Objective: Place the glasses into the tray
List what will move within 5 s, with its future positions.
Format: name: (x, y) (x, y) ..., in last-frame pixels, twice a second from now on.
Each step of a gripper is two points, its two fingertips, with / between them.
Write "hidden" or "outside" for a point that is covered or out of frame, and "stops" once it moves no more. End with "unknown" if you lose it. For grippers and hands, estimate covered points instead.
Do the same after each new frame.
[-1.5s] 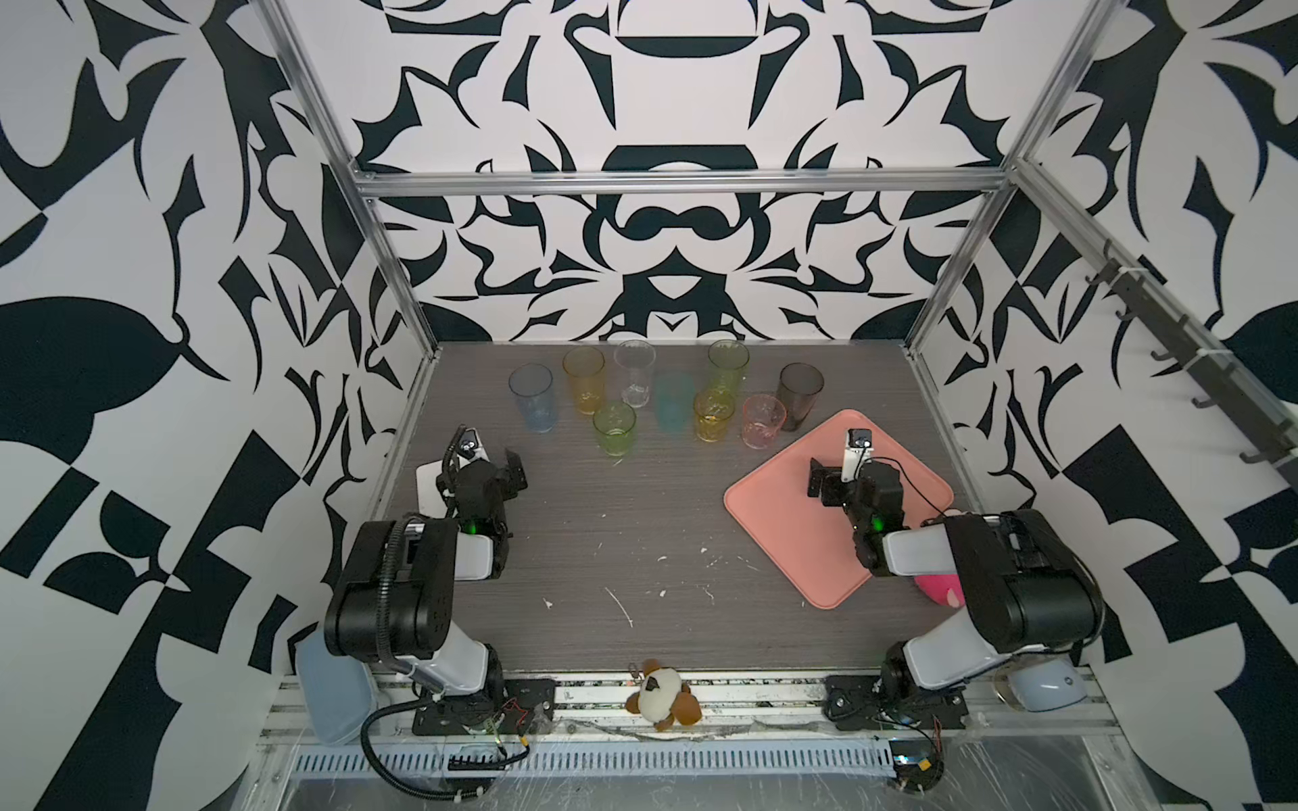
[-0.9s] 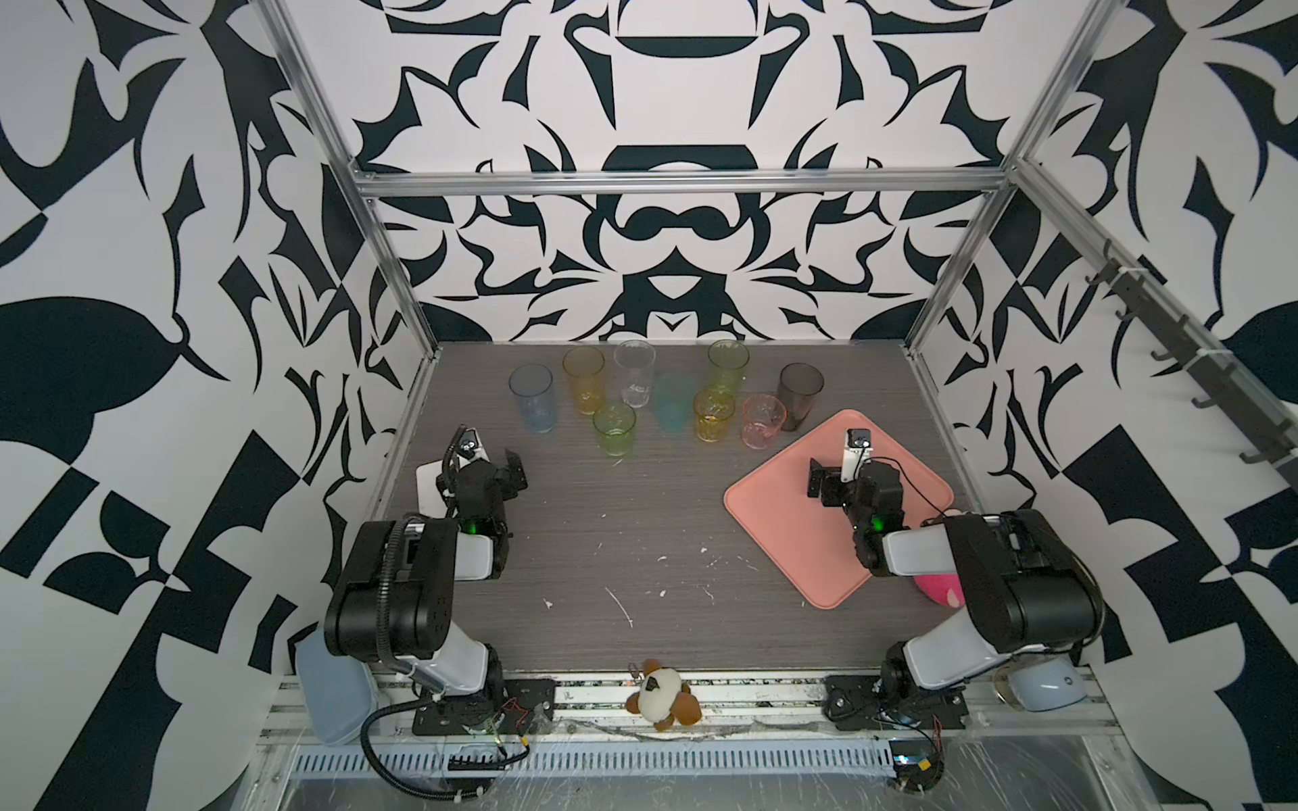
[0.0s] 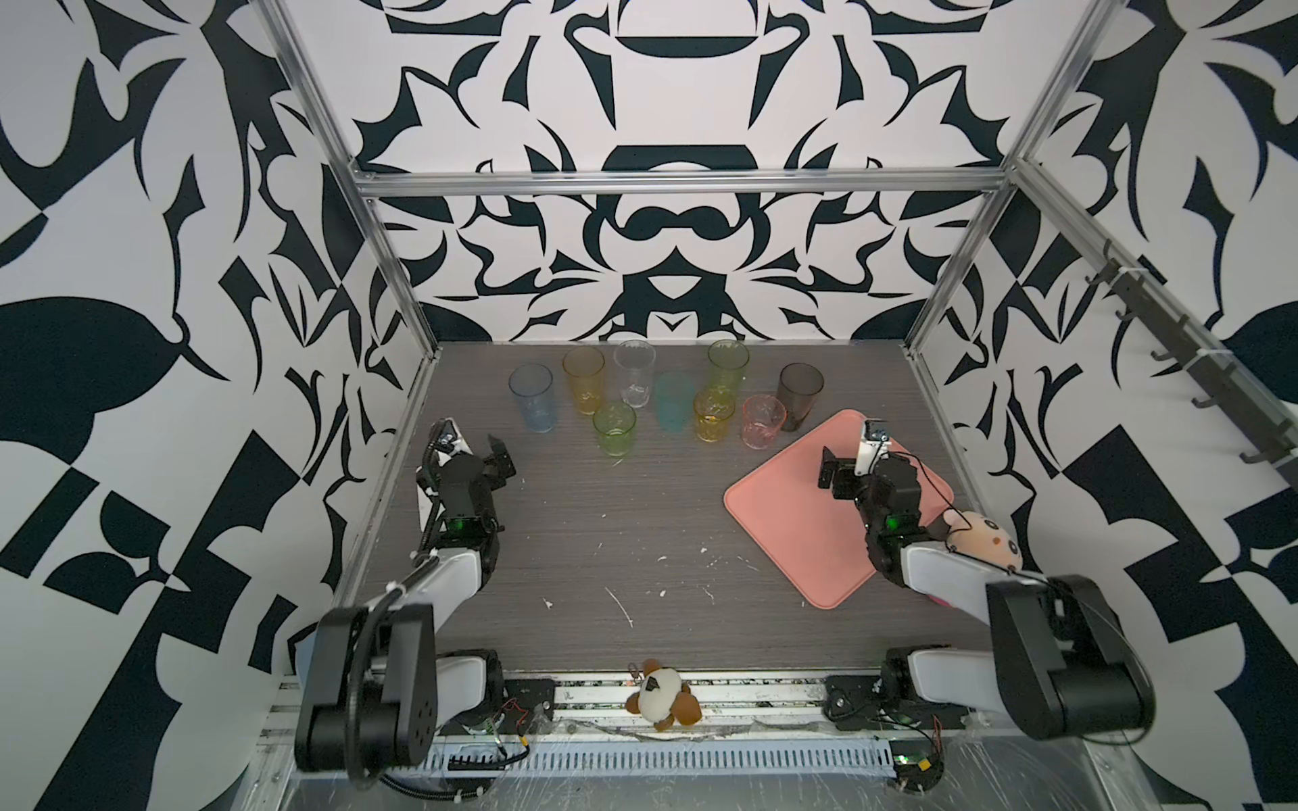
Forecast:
pink tray: (838, 507) (838, 507) (838, 507) (838, 507) (838, 507) (838, 507) (828, 512) (797, 522) (759, 537) (733, 542) (723, 543)
robot's left gripper: (435, 457)/(488, 437) (429, 454)/(472, 414) (466, 452)/(511, 423) (489, 448)/(532, 425) (495, 449)/(536, 427) (495, 449)/(537, 427) (495, 451)/(537, 429) (494, 453)/(536, 430) (494, 451)/(536, 429) (495, 457)/(537, 434) (499, 493)/(538, 465)
robot's right gripper: (827, 450)/(878, 451) (827, 427)/(876, 440) (742, 502)/(789, 497) (727, 536)/(767, 525) (737, 536)/(759, 529) (742, 542)/(757, 537) (728, 536)/(736, 533) (696, 534)/(699, 533) (655, 538)/(655, 538) (625, 526)/(626, 526) (602, 508)/(616, 506)

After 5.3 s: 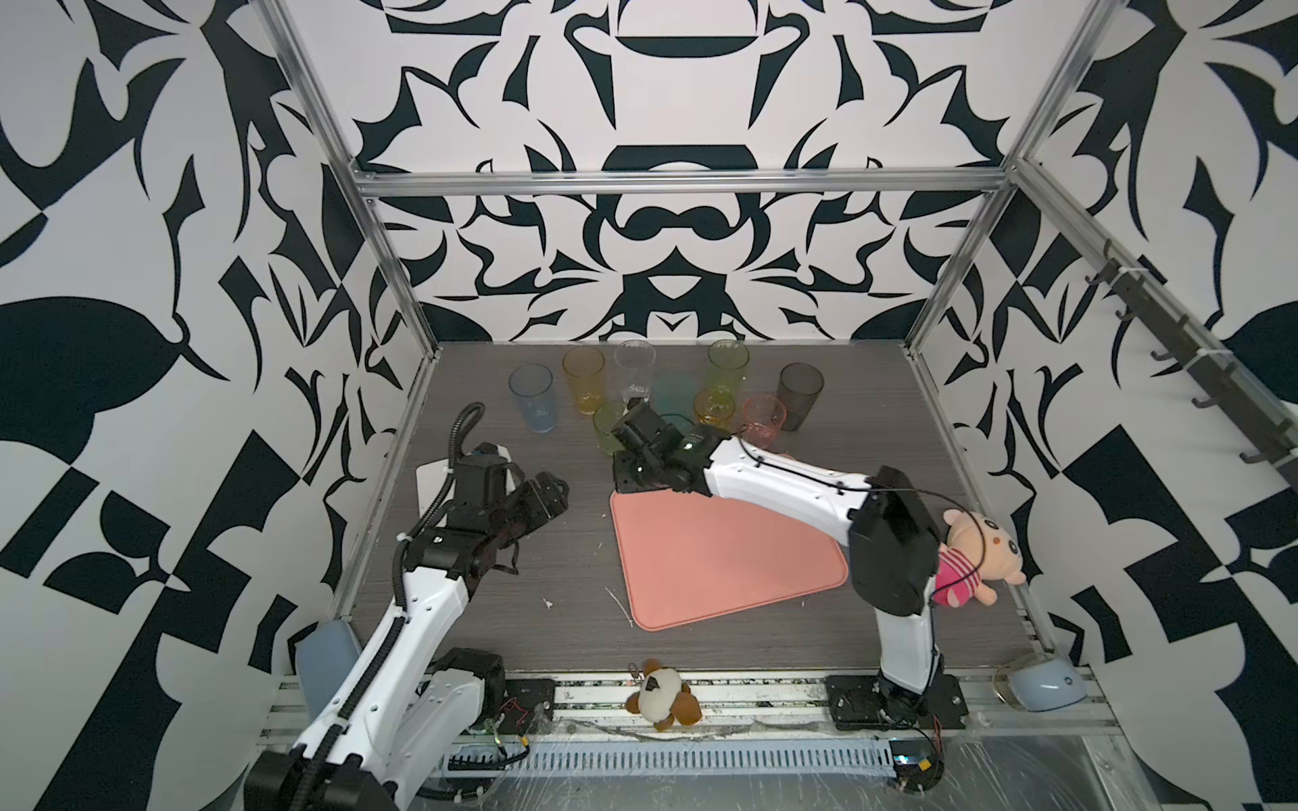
pink tray: (724, 545) (724, 545) (724, 545) (724, 545) (724, 552) (701, 545) (689, 537) stops
robot's left gripper: (531, 510)/(568, 488) (588, 546)/(621, 537) (611, 552)/(631, 548) (620, 556)/(629, 554) (618, 554)/(621, 553) (592, 543)/(595, 542) (583, 531)/(585, 530) (581, 531)/(585, 530) (567, 513)/(590, 508) (503, 445)/(533, 427) (490, 398)/(519, 377)
robot's right gripper: (617, 475)/(634, 473) (671, 460)/(688, 458) (689, 457)/(707, 455) (695, 459)/(713, 458) (705, 463)/(723, 462) (712, 463)/(729, 462) (717, 468)/(735, 467) (723, 469)/(740, 468) (731, 474)/(748, 474) (738, 487)/(763, 483) (741, 489)/(767, 481)

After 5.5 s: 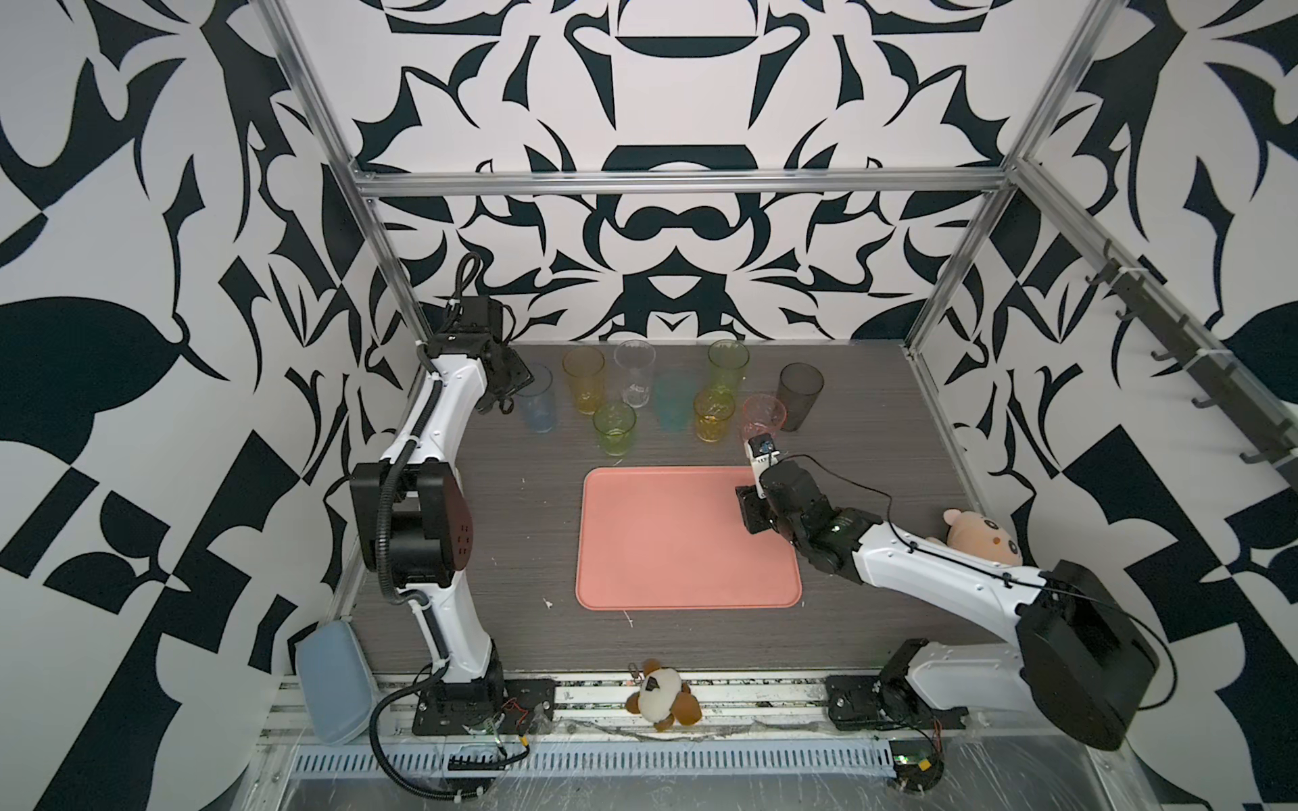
tall blue glass: (533, 397) (533, 397) (536, 399) (538, 401) (535, 401) (523, 409) (529, 436) (552, 463) (579, 479) (600, 487) (609, 485)
robot's left gripper: (490, 397)/(519, 379) (495, 404)/(519, 391) (502, 405)/(517, 398) (506, 402)/(516, 398) (511, 402)/(514, 401) (495, 413)/(499, 412) (501, 437)/(504, 436) (522, 464)/(526, 463) (549, 476)/(552, 476) (574, 478)/(578, 478) (581, 472)/(585, 472)

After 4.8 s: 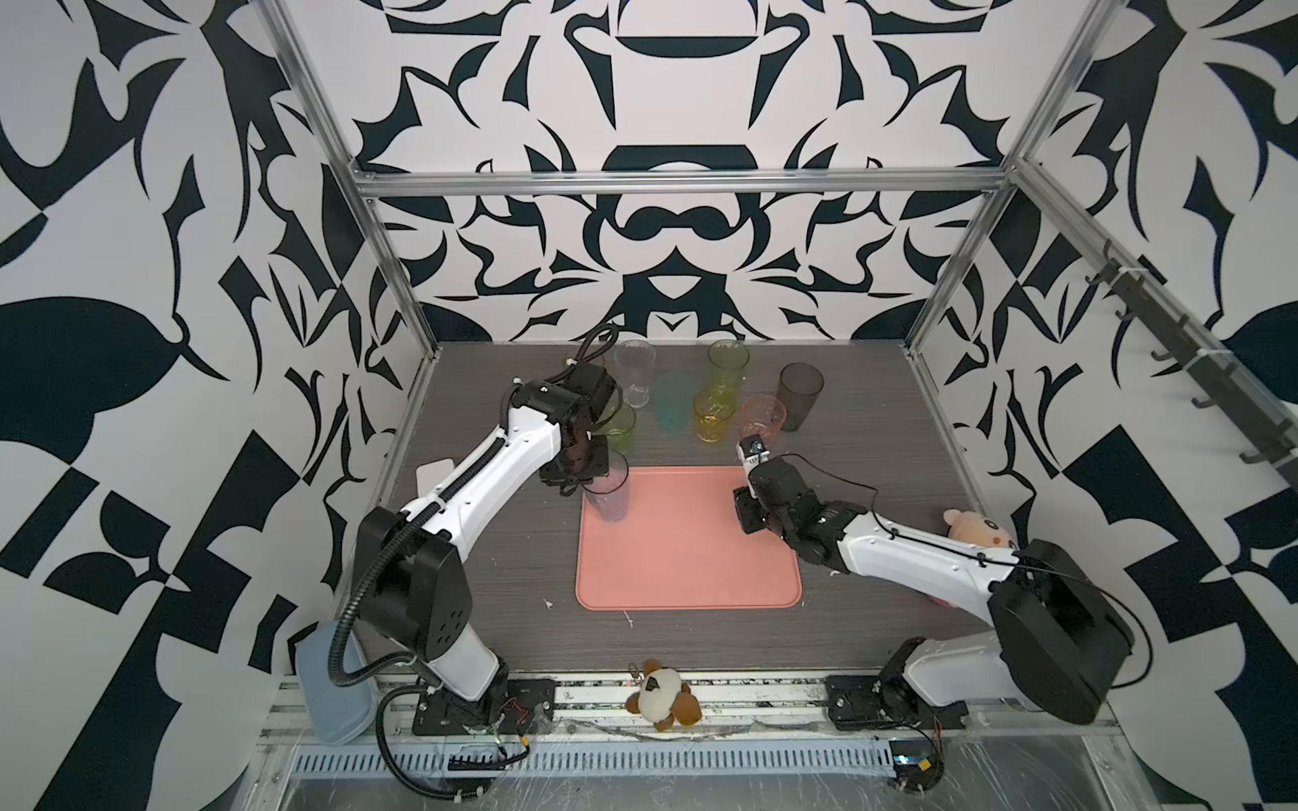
robot's left gripper: (580, 478)/(584, 477) (582, 470)/(586, 470) (581, 470)/(586, 469) (573, 464)/(598, 461) (565, 443)/(600, 438) (549, 415)/(588, 408) (537, 375)/(574, 363) (544, 367)/(578, 355) (545, 369)/(576, 357) (552, 376)/(579, 364) (553, 379)/(574, 370)

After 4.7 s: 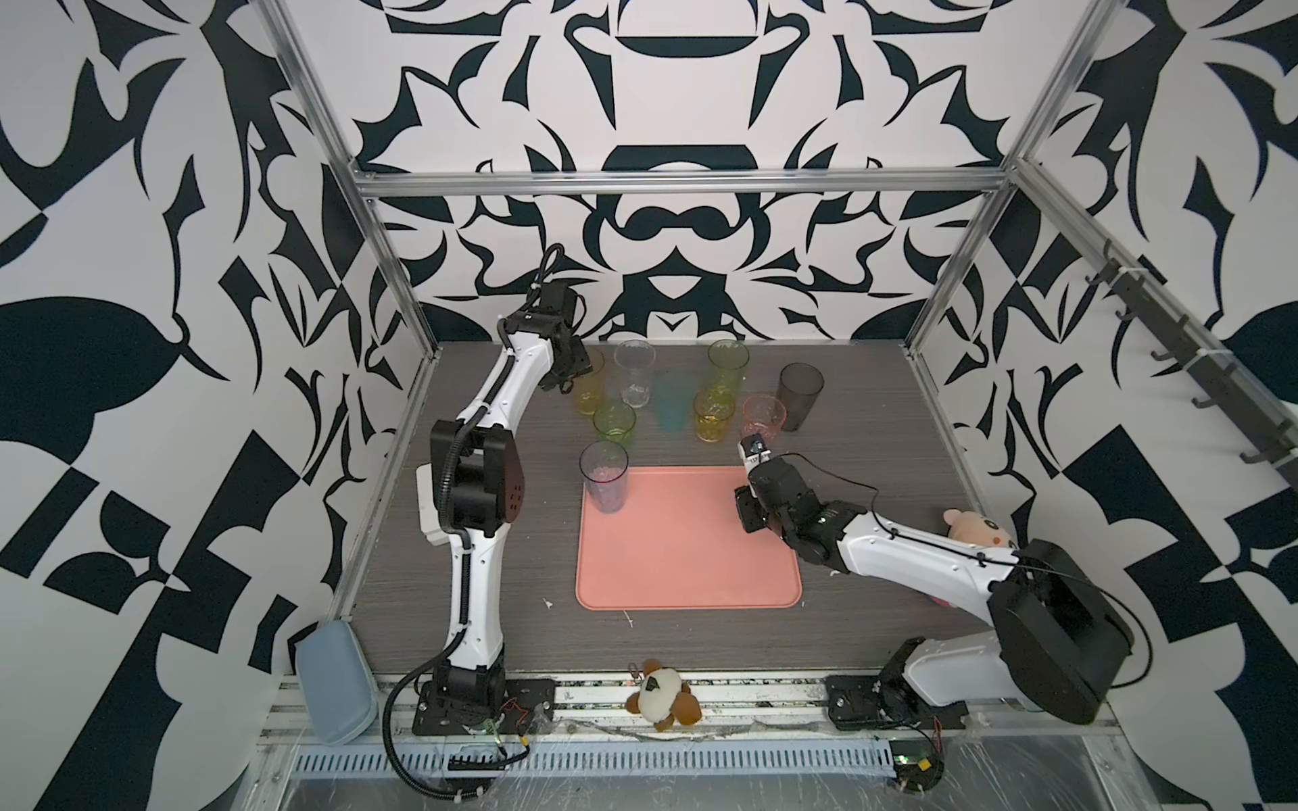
tall amber glass: (586, 381) (588, 385) (585, 387) (577, 390) (566, 393) (540, 421) (513, 452) (521, 490) (538, 527) (558, 536) (579, 537)
robot's left gripper: (554, 377)/(579, 366) (552, 380)/(570, 372) (558, 382)/(568, 377) (560, 385)/(563, 383) (539, 396)/(542, 394) (507, 428)/(511, 426) (481, 461)/(485, 459) (474, 508)/(478, 506) (507, 527)/(512, 526) (532, 538)/(537, 538) (553, 531)/(558, 531)

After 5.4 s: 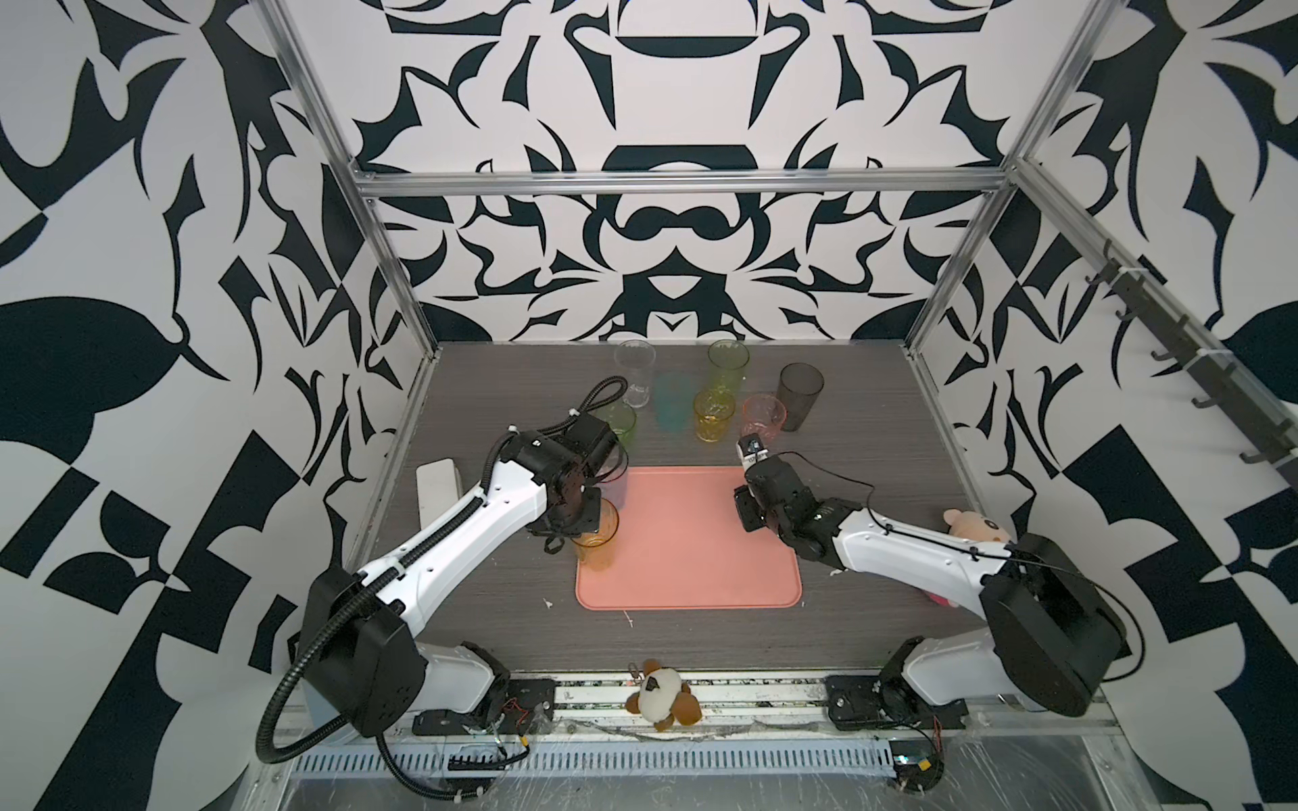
robot's left gripper: (568, 526)/(572, 526) (577, 516)/(581, 516) (580, 515)/(584, 515) (585, 509)/(589, 509) (584, 511)/(588, 510) (578, 512)/(590, 512) (575, 507)/(591, 506) (578, 474)/(599, 472) (587, 412)/(610, 411) (587, 369)/(610, 365) (599, 351)/(621, 346)

